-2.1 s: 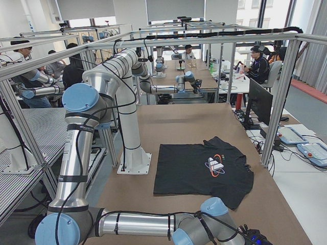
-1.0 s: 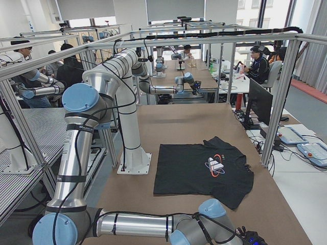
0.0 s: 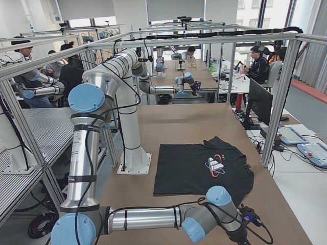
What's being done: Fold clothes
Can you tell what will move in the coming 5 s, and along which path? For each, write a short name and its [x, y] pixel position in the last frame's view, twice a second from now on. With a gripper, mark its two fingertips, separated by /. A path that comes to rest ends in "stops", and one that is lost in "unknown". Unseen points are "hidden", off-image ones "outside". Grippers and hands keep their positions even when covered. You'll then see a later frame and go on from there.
left gripper: [194, 96]/[197, 95] [195, 96]/[197, 95] [195, 96]/[198, 95] [196, 96]/[198, 95] [196, 96]/[198, 95] [196, 96]/[198, 95] [196, 96]/[198, 95] [196, 96]/[198, 95] [196, 97]/[199, 97] [197, 100]/[199, 99] [198, 102]/[200, 102]
right gripper: outside outside outside [238, 216]/[242, 214] [236, 214]/[240, 212] [234, 212]/[237, 210] [229, 200]/[232, 199] [223, 187]/[225, 186] [220, 181]/[222, 180] [220, 179]/[222, 178] [220, 177]/[222, 176]

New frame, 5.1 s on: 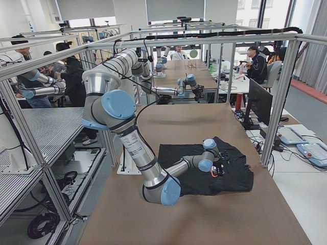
left gripper: [198, 103]/[200, 103] [205, 116]/[206, 116] [210, 127]/[212, 127] [214, 132]/[216, 131] [216, 135]/[218, 134] [216, 135]/[218, 135] [216, 136]/[217, 136] [217, 137]/[219, 137] [219, 141]/[221, 141] [219, 143]/[221, 143] [219, 146]/[220, 146]

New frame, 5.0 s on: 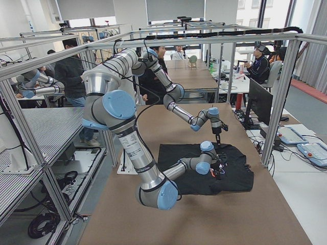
left gripper: [219, 146]/[220, 146] [216, 147]/[218, 146] [213, 147]/[215, 146] [205, 145]/[207, 144] [196, 142]/[199, 141] [188, 139]/[191, 139] [188, 139]/[190, 139] [188, 139]/[190, 138] [186, 139]/[189, 138] [178, 137]/[181, 137] [170, 137]/[174, 138]
right gripper: [218, 180]/[220, 179] [217, 180]/[219, 179] [214, 179]/[217, 179] [195, 183]/[199, 183] [177, 187]/[181, 187] [159, 191]/[164, 192] [154, 192]/[159, 193] [150, 193]/[155, 195] [152, 193]/[155, 194] [152, 190]/[154, 191] [152, 188]/[154, 188]

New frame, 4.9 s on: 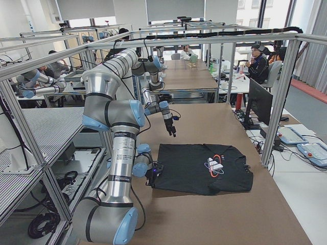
left gripper: [171, 136]/[175, 137] [166, 140]/[170, 141] [162, 144]/[165, 144] [161, 145]/[164, 144] [160, 145]/[162, 144] [160, 145]/[162, 144] [160, 145]/[162, 144] [160, 144]/[162, 144] [162, 140]/[164, 139] [164, 136]/[166, 135] [178, 133]/[179, 132]
right gripper: [152, 188]/[154, 188] [152, 186]/[154, 187] [152, 185]/[154, 186] [152, 185]/[154, 186] [152, 185]/[154, 186] [152, 185]/[154, 186] [152, 185]/[154, 186] [152, 185]/[154, 185] [154, 181]/[156, 181] [155, 176]/[157, 177] [174, 175]/[176, 175]

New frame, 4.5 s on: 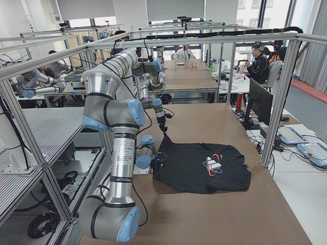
black printed T-shirt: [201, 167] [208, 167] [214, 168] [219, 168] [220, 168] stops
left gripper: [165, 135]/[166, 135] [179, 133]/[180, 132] [193, 130]/[194, 129] [202, 128]/[204, 127] [203, 127]/[205, 126] [205, 127]/[207, 126] [208, 127]/[209, 126] [212, 129]/[214, 128] [217, 132]/[219, 131] [219, 133]/[221, 132] [221, 134]/[223, 133]
right gripper: [155, 176]/[157, 177] [176, 175]/[178, 175] [196, 173]/[198, 174] [212, 172]/[214, 172] [218, 171]/[220, 171] [223, 172]/[225, 172] [228, 175]/[230, 175] [232, 178]/[234, 178] [236, 181]/[238, 181] [237, 183]/[240, 183] [238, 184]/[243, 184]

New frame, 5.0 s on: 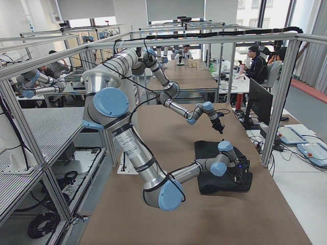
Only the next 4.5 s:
black printed T-shirt: [222, 168] [222, 168] [222, 168] [222, 168] [222, 168] [222, 168] [222, 168] [213, 169] [201, 171] [189, 173]
right gripper: [238, 184]/[243, 184] [228, 186]/[232, 186] [218, 188]/[222, 188] [207, 189]/[212, 190] [201, 192]/[205, 193] [199, 193]/[203, 194] [199, 193]/[202, 193] [186, 188]/[188, 189] [169, 182]/[171, 183] [152, 177]/[154, 178]

